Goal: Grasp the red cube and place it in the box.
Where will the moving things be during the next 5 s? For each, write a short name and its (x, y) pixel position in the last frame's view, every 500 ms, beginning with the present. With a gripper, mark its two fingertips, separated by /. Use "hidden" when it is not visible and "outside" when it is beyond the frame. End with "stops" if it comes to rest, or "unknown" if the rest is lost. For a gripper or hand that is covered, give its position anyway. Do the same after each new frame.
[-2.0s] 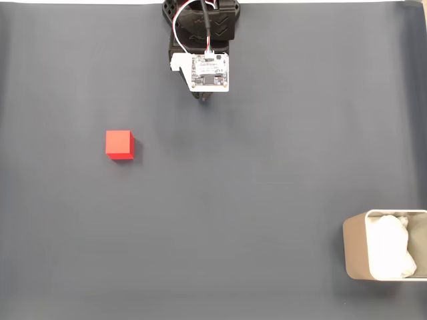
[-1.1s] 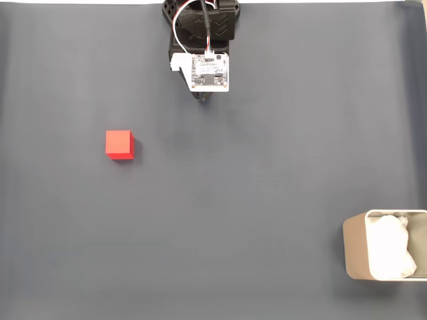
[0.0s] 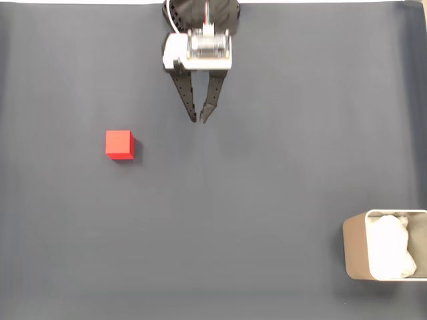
black robot gripper: (195, 121)/(203, 123) (195, 104)/(205, 105) (153, 108)/(161, 111) (118, 106)/(125, 112) (97, 111)/(110, 123) (94, 119)/(118, 138) (96, 125)/(130, 149) (93, 132)/(138, 157) (95, 136)/(141, 161) (100, 137)/(147, 161) (101, 141)/(148, 165)

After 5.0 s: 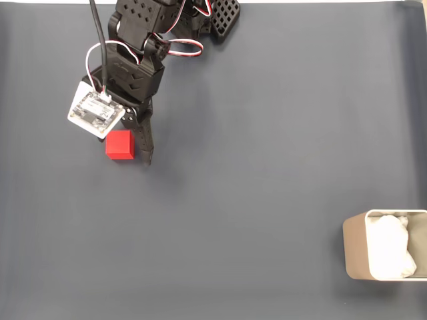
red cube: (119, 145) (122, 146) (124, 148) (128, 150) (130, 151) (131, 151) (129, 153) (129, 153) (128, 168) (194, 198) (303, 202)
black robot gripper: (101, 141)/(148, 165) (106, 144)/(153, 167) (109, 143)/(158, 165) (116, 139)/(163, 161) (117, 143)/(158, 164) (117, 147)/(151, 168) (115, 154)/(142, 168) (116, 154)/(143, 168) (114, 169)/(143, 182) (177, 204)/(214, 207) (286, 213)/(326, 202)

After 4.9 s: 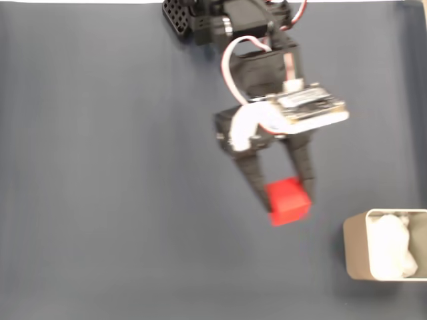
red cube: (288, 201) (362, 207) (402, 219) (411, 229) (412, 233) (408, 234) (399, 236) (384, 239) (376, 241) stops
black robot gripper: (270, 211)/(311, 202) (350, 220)/(386, 203) (393, 235)/(425, 215) (403, 244)/(426, 222) (405, 248)/(426, 226) (400, 250)/(426, 228) (400, 252)/(426, 223) (401, 254)/(426, 217) (403, 256)/(426, 216) (403, 256)/(426, 222) (349, 267)/(362, 258)

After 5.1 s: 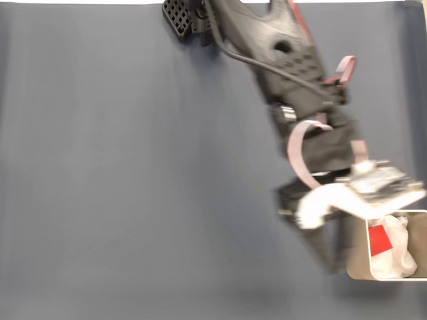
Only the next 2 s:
black robot gripper: (331, 271)/(341, 269) (219, 196)/(229, 196) (204, 137)/(211, 138) (198, 99)/(204, 101) (199, 98)/(204, 101)

